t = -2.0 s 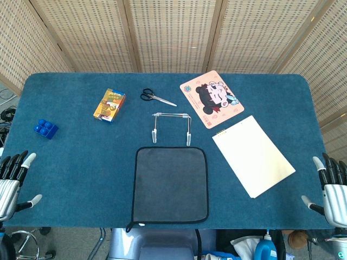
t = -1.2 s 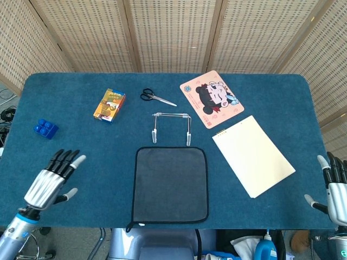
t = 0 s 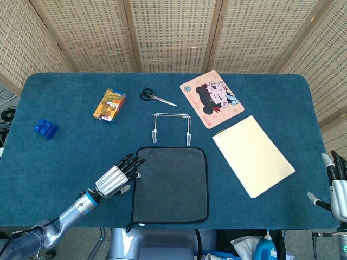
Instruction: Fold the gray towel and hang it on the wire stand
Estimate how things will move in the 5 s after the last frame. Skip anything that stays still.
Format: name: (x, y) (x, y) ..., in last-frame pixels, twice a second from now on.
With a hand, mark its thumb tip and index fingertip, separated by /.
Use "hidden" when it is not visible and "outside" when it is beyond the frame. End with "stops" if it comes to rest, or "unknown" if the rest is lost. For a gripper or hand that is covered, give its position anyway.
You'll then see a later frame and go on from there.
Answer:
gray and blue towel: (170, 185) (170, 185) (170, 185) (171, 185) (166, 185) (152, 183) (133, 181) (124, 180) (129, 180) (135, 179) (137, 179)
left robot hand: (130, 186)/(140, 177) (132, 186)/(141, 178) (133, 185)/(141, 179) (136, 184)/(142, 181) (129, 183)/(133, 181) (114, 181)/(117, 178) (95, 178)/(98, 176) (94, 177)/(97, 174) (119, 178)/(122, 176) (140, 181)/(143, 179) (146, 179)/(150, 177)

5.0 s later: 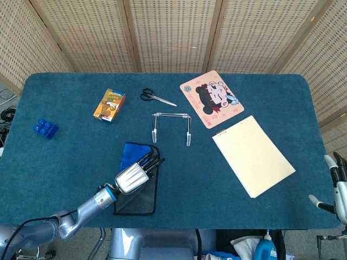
left robot hand: (146, 179)/(150, 177) (140, 179)/(156, 165) (118, 182)/(131, 172) (107, 188)/(116, 181) (106, 188)/(114, 182) (105, 191)/(111, 186) (107, 191)/(110, 188) (111, 191)/(113, 189) (128, 197)/(131, 194) (143, 203)/(147, 200) (148, 198)/(151, 195)
right robot hand: (310, 196)/(325, 155) (309, 196)/(324, 156) (307, 196)/(322, 157) stops

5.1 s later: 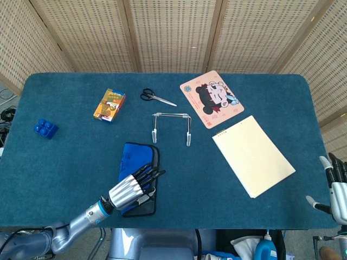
left robot hand: (149, 197)/(152, 194) (153, 201)/(161, 191) (155, 200)/(171, 178) (133, 161)/(140, 136) (126, 145)/(130, 126) (126, 148)/(130, 134) (127, 148)/(129, 138) (127, 149)/(129, 140) (128, 150)/(131, 143) (128, 151)/(131, 144) (127, 157)/(127, 151)

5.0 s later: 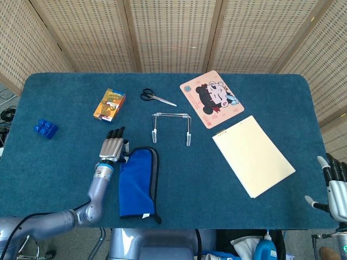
gray and blue towel: (139, 183) (139, 183) (140, 180) (142, 168) (140, 130) (139, 93) (150, 68) (179, 78) (185, 96) (176, 106) (167, 115)
left robot hand: (127, 157)/(127, 151) (126, 156)/(126, 151) (128, 153)/(129, 148) (128, 145)/(129, 138) (123, 115)/(122, 107) (122, 76)/(120, 69) (138, 47)/(136, 39) (169, 58)/(166, 51) (174, 80)/(171, 73) (161, 98)/(159, 92) (146, 112)/(144, 106)
right robot hand: (305, 196)/(318, 157) (305, 197)/(318, 157) (305, 197)/(318, 157) (306, 197)/(319, 157) (308, 195)/(322, 156) (311, 193)/(326, 153) (313, 191)/(330, 152) (314, 191)/(331, 152) (313, 191)/(330, 152) (311, 192)/(327, 153) (310, 193)/(326, 153)

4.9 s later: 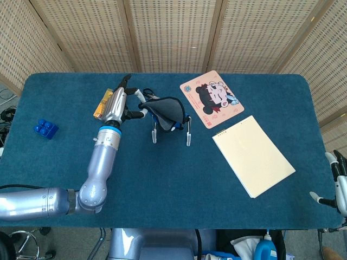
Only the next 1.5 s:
gray and blue towel: (167, 113) (167, 125) stops
left robot hand: (146, 109)/(144, 102) (146, 126)/(145, 119) (148, 138)/(148, 121) (145, 138)/(138, 96)

